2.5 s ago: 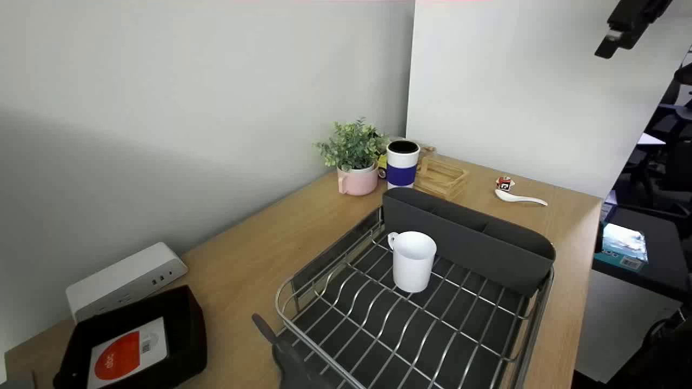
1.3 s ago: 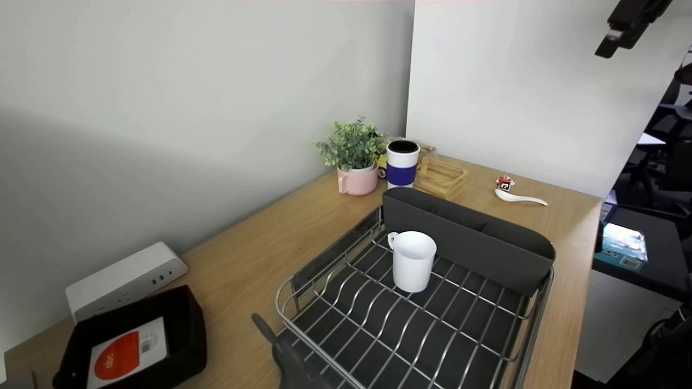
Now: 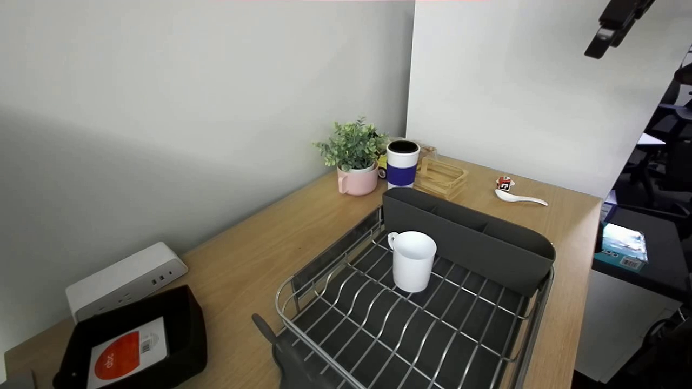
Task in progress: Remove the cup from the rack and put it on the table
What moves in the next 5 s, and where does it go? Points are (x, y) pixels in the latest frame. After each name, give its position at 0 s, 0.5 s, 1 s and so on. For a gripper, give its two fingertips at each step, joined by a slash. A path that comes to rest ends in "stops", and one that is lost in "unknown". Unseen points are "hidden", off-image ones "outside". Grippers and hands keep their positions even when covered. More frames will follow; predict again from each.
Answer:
gripper: (608, 43)/(593, 54) (587, 44)/(577, 58) (561, 42)/(553, 58) (550, 46)/(546, 64) (534, 53)/(533, 75) (502, 52)/(491, 71) (473, 56)/(448, 67) (472, 55)/(446, 66) (456, 68)/(431, 79) (441, 88)/(418, 102) (425, 113)/(402, 132)

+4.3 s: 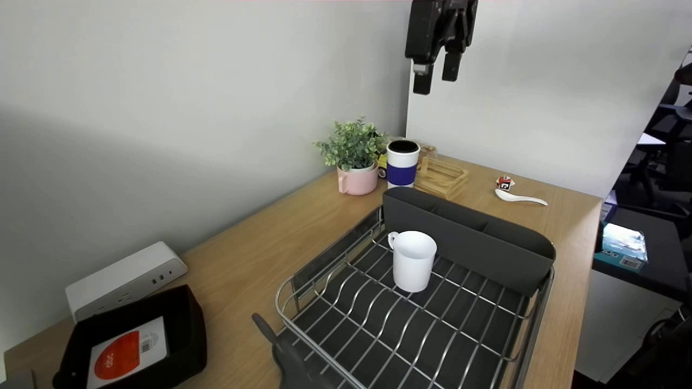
gripper: (446, 81)/(422, 93) (430, 107)/(407, 124) (418, 125)/(394, 144) (417, 139)/(394, 159) (419, 144)/(396, 166) (395, 147)/(370, 168) (379, 168)/(353, 188) (372, 183)/(338, 203) (374, 194)/(336, 213) (389, 199)/(352, 219) (395, 178)/(367, 204)

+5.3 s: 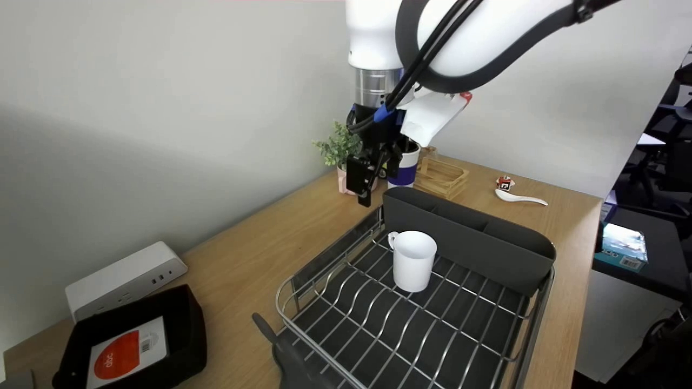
gripper: (390, 177)/(366, 204) (388, 181)/(364, 207) (388, 186)/(362, 211) (390, 199)/(364, 225) (392, 208)/(367, 235) (395, 213)/(370, 240) (397, 219)/(373, 246) (400, 222)/(376, 249) (403, 229)/(382, 254) (398, 241)/(389, 252) (394, 247)/(392, 250)

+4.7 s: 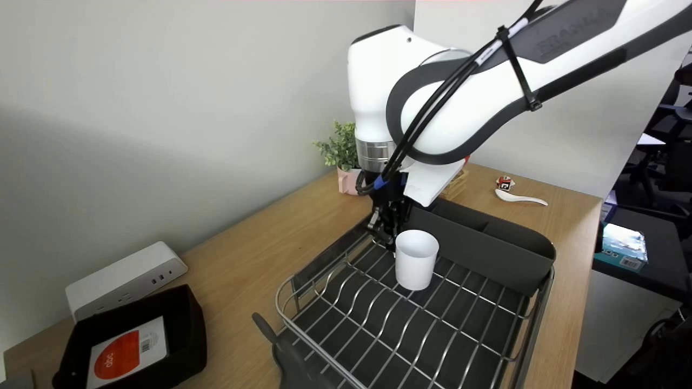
white cup with handle: (415, 259) (414, 258) (410, 257) (408, 247) (407, 236) (418, 224) (431, 211) (437, 208) (437, 205) (436, 199) (438, 178)
gripper: (395, 245)/(392, 249) (393, 248)/(390, 251) (388, 247)/(386, 250) (383, 236)/(381, 239) (381, 224)/(379, 227) (390, 211)/(387, 214) (403, 197)/(401, 200) (409, 193)/(406, 196) (409, 194)/(406, 197) (407, 187)/(404, 190) (408, 164)/(405, 166)

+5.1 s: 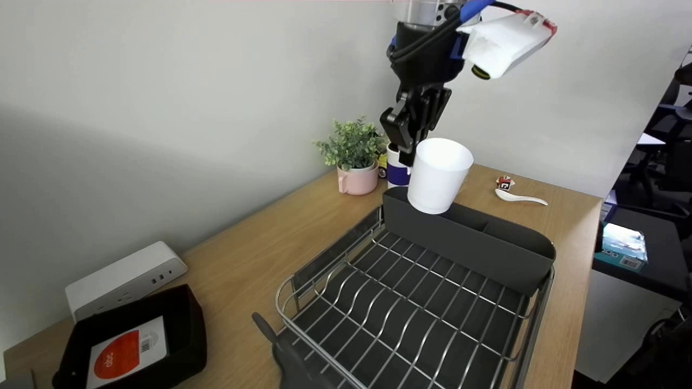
white cup with handle: (438, 175) (442, 153) (442, 142) (442, 133) (448, 123) (455, 122) (455, 123) (456, 121) (459, 115) (458, 119) (467, 122)
gripper: (408, 160)/(405, 163) (415, 138)/(412, 140) (421, 124)/(418, 125) (423, 119)/(419, 120) (431, 111)/(428, 111) (439, 111)/(436, 111) (440, 111)/(436, 111) (441, 110)/(437, 110) (448, 105)/(445, 105) (450, 113)/(446, 112) (462, 119)/(458, 119)

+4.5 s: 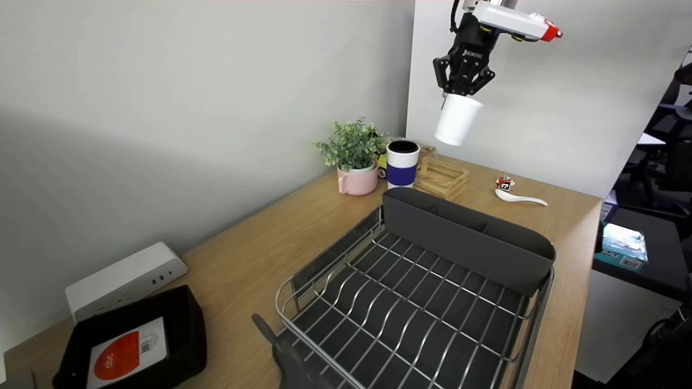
white cup with handle: (457, 119) (467, 122) (476, 124) (480, 128) (478, 141) (479, 156) (478, 167) (478, 180) (482, 182) stops
gripper: (449, 112)/(446, 112) (460, 119)/(457, 119) (470, 119)/(467, 119) (470, 119)/(466, 119) (469, 132)/(466, 132) (470, 150)/(467, 150) (470, 161)/(467, 161) (470, 174)/(467, 175) (473, 178)/(470, 179) (472, 176)/(470, 178) (463, 179)/(460, 180)

